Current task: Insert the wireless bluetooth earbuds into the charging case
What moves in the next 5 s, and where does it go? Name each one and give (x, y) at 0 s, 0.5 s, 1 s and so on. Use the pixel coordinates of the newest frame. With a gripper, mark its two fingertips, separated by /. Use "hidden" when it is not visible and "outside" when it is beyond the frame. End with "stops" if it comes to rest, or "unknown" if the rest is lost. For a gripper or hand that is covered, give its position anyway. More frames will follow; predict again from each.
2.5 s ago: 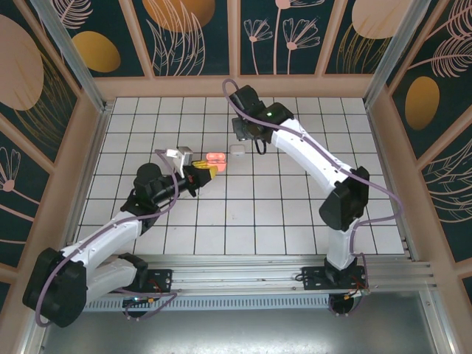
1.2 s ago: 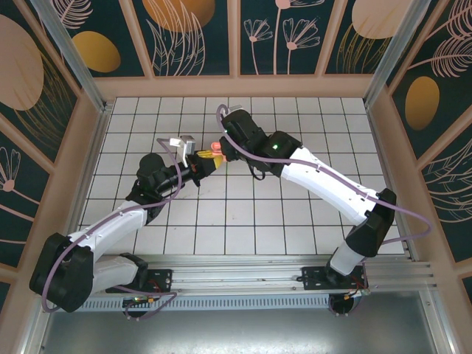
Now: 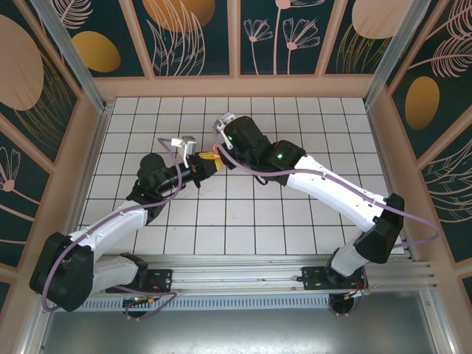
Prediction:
robot's right gripper: (223, 147)/(229, 143) (223, 149)/(229, 145) (224, 150)/(230, 145) (225, 151)/(230, 146) (224, 153)/(231, 147) (222, 153)/(230, 147) (229, 138)/(238, 133) (234, 134)/(243, 130) (231, 137)/(240, 135) (229, 140)/(237, 137) (230, 143)/(236, 141)

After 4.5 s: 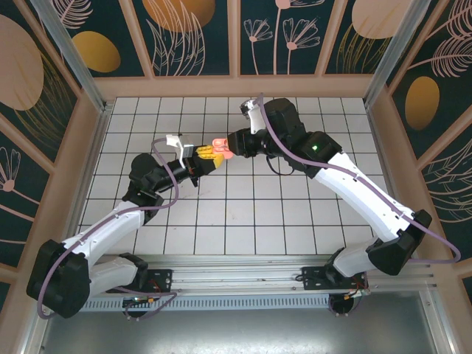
pink charging case: (223, 148) (223, 149) (223, 149) (223, 149) (222, 149) (220, 153) (219, 153) (213, 159) (207, 166) (204, 167) (202, 166)
pink earbud: (226, 143) (226, 144) (227, 145) hidden (226, 144) (224, 147) (224, 148) (217, 154) (210, 161) (207, 162) (205, 160)
robot's left gripper: (220, 152)/(221, 153) (220, 152)/(220, 154) (220, 152)/(220, 154) (220, 152)/(220, 154) (219, 152)/(219, 154) (218, 157)/(218, 159) (217, 157)/(218, 159) (206, 165)/(207, 167) (202, 173)/(203, 174) (200, 171)/(201, 173) (197, 170)/(199, 172)
robot's right gripper: (229, 140)/(237, 137) (230, 144)/(236, 141) (231, 147)/(237, 145) (225, 147)/(233, 145) (230, 139)/(240, 136) (228, 151)/(234, 149) (229, 150)/(233, 149) (258, 128)/(262, 129) (239, 139)/(244, 140) (207, 143)/(213, 144) (206, 148)/(213, 149)

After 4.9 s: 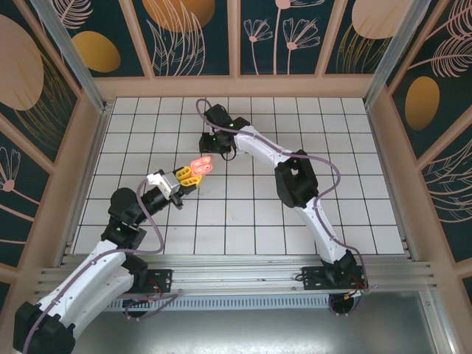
pink charging case: (201, 166) (202, 166) (201, 166) (201, 167) (201, 167) (201, 169) (205, 170) (212, 167) (216, 161) (216, 156) (215, 151)
pink earbud: (205, 160) (206, 160) (205, 160) (204, 161) (204, 161) (205, 163) (209, 164) (216, 161) (220, 156) hidden hidden
pink earbud: (210, 156) (210, 156) hidden hidden hidden hidden (227, 160) hidden hidden hidden hidden
robot's left gripper: (198, 170)/(199, 172) (198, 170)/(199, 172) (198, 171)/(199, 173) (197, 172)/(198, 173) (197, 172)/(198, 174) (197, 173)/(198, 175) (201, 174)/(202, 176) (209, 172)/(210, 174) (212, 164)/(213, 165) (214, 159)/(215, 160) (213, 154)/(214, 156)
robot's right gripper: (204, 149)/(211, 149) (205, 149)/(214, 152) (206, 154)/(215, 157) (208, 155)/(215, 158) (209, 155)/(213, 156) (214, 157)/(218, 158) (233, 158)/(237, 159) (244, 144)/(248, 145) (231, 135)/(235, 135) (220, 140)/(224, 139) (213, 143)/(217, 143)

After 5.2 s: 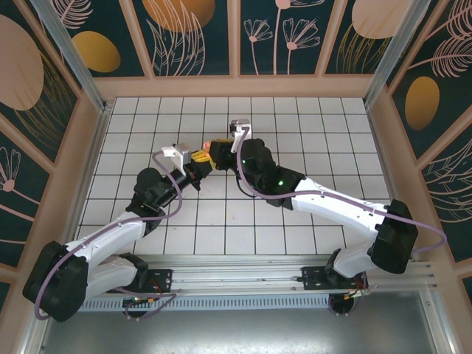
robot's right gripper: (213, 142)/(217, 142) (211, 145)/(215, 145) (211, 149)/(216, 148) (209, 152)/(217, 150) (207, 151)/(216, 149) (205, 148)/(217, 148) (207, 148)/(218, 148) (209, 144)/(219, 144) (214, 146)/(215, 145) (215, 153)/(215, 153) (217, 151)/(217, 151)

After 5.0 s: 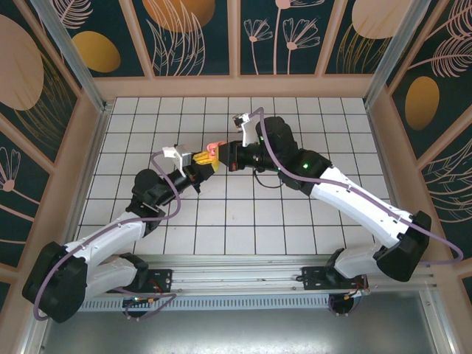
pink charging case: (218, 150) (218, 151) (219, 152) (222, 157) (227, 164) (227, 164) (229, 162) (237, 160) (237, 179) stops
pink earbud: (221, 145) (221, 145) (222, 145) hidden (232, 164) hidden hidden hidden hidden hidden hidden
pink earbud: (212, 149) (213, 149) (214, 150) (217, 156) (223, 164) hidden hidden hidden hidden hidden hidden
robot's left gripper: (216, 156)/(217, 157) (216, 156)/(217, 157) (216, 156)/(217, 157) (220, 160)/(221, 162) (225, 166)/(225, 168) (228, 167)/(228, 168) (229, 161)/(229, 163) (235, 159)/(236, 159) (235, 181)/(237, 181) (218, 171)/(233, 172) (168, 131)/(195, 134)
robot's right gripper: (217, 151)/(217, 151) (216, 154)/(216, 154) (218, 154)/(218, 154) (228, 138)/(231, 137) (226, 145)/(237, 143) (221, 154)/(230, 152) (229, 160)/(238, 157) (267, 158)/(280, 160) (282, 168)/(296, 172) (312, 158)/(336, 168) (331, 165)/(357, 175)

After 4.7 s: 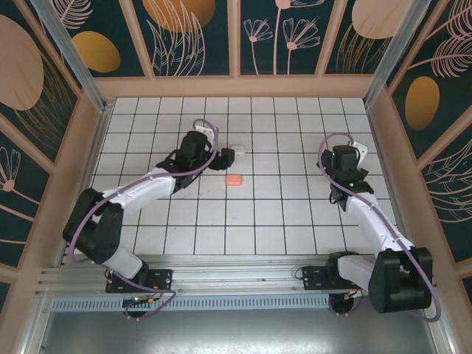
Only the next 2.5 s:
robot's left gripper: (209, 149)/(230, 152) (148, 141)/(175, 142) (131, 148)/(158, 144) (134, 160)/(161, 158) (127, 165)/(154, 161) (127, 164)/(154, 160)

